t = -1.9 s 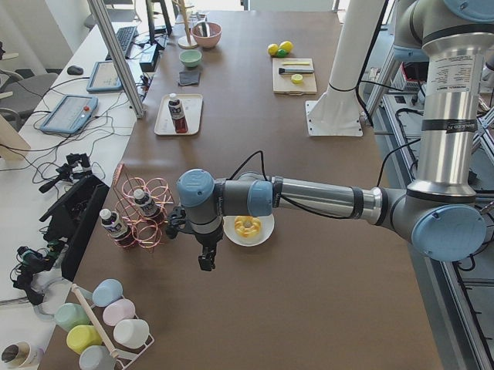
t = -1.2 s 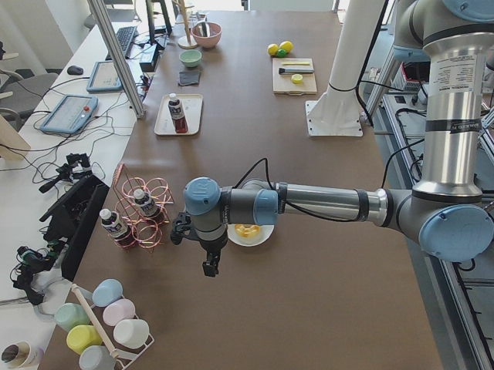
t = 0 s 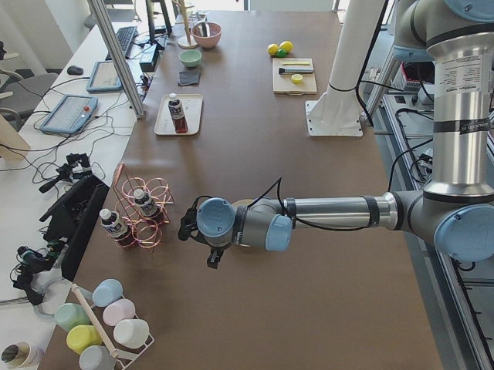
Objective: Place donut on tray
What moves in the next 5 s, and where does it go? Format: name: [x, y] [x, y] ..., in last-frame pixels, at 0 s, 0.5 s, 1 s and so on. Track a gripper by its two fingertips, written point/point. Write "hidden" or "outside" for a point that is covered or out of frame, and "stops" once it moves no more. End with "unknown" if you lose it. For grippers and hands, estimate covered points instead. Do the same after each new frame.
round cream plate: [249, 224] [249, 224] [249, 224] [249, 224] [249, 224] [249, 224] [249, 224] [249, 224] [249, 224] [244, 213] [238, 198]
yellow glazed donut: hidden hidden [248, 226] [248, 226] [248, 226] [248, 226] [248, 226] [248, 226] [248, 226] [245, 215] [240, 200]
robot's left gripper: [216, 259]/[226, 233] [217, 245]/[226, 218] [196, 233]/[207, 207] [195, 244]/[207, 220] [212, 257]/[222, 234] [236, 257]/[244, 236] [241, 252]/[245, 238] [240, 250]/[244, 239] [241, 250]/[245, 240] [242, 247]/[244, 243] [242, 239]/[242, 239]
robot's right gripper: [236, 3]/outside [237, 3]/outside [235, 4]/outside [235, 13]/[233, 7] [236, 24]/[234, 18] [239, 28]/[237, 22] stops

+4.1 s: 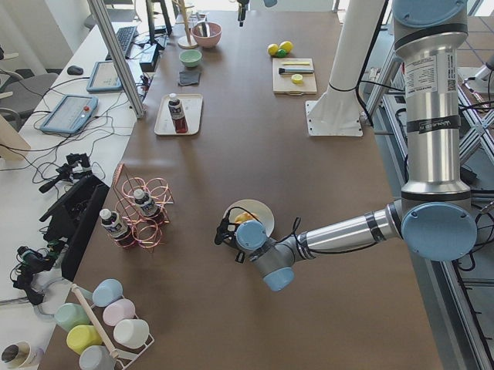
round cream plate: [249, 224] [242, 209] [236, 194] [230, 180] [224, 145] [229, 118] [239, 94] [244, 83] [248, 74] [250, 69] [250, 69]
yellow glazed donut: [248, 226] [243, 211] [239, 196] [235, 182] hidden hidden [244, 96] [248, 86] [252, 77] [254, 72] [254, 72]
robot's left gripper: [242, 250]/[245, 240] [243, 246]/[244, 245] [241, 233]/[241, 233] [225, 206]/[225, 205] [216, 170]/[216, 170] [227, 127]/[227, 127] [245, 104]/[245, 104] [254, 88]/[254, 88] [254, 81]/[254, 81] stops
robot's right gripper: [240, 28]/[238, 22] [240, 28]/[239, 22] [240, 28]/[238, 22] [234, 30]/[234, 25] [232, 40]/[233, 37] [237, 48]/[238, 46] [240, 50]/[242, 48] [244, 54]/[247, 52] [251, 59]/[254, 55] stops

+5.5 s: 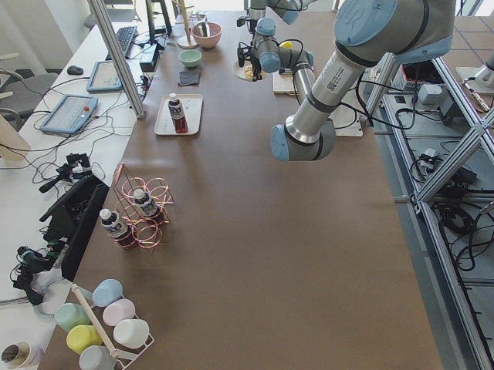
round cream plate: [250, 69] [250, 69] [250, 69] [248, 68] [242, 71] [216, 82] [191, 95] [181, 102] [177, 105] stops
yellow glazed donut: [254, 72] [254, 71] [254, 71] [252, 71] [245, 74] [219, 85] [193, 98] [182, 105] [179, 109] [176, 112] [176, 112]
robot's left gripper: [254, 81]/[254, 81] [254, 81]/[254, 81] [255, 81]/[255, 79] [254, 90]/[254, 75] [244, 99]/[245, 83] [233, 116]/[237, 99] [230, 123]/[235, 106] [229, 123]/[234, 106] [227, 123]/[232, 107] [222, 132]/[229, 115] [206, 178]/[216, 159]
robot's right gripper: [255, 61]/[255, 60] [255, 61]/[255, 61] [255, 60]/[255, 60] [255, 60]/[255, 60] [248, 63]/[248, 63] [224, 72]/[225, 72] [199, 85]/[200, 85] [187, 94]/[187, 94] [182, 96]/[186, 93] [200, 75]/[206, 68] [224, 45]/[226, 38]

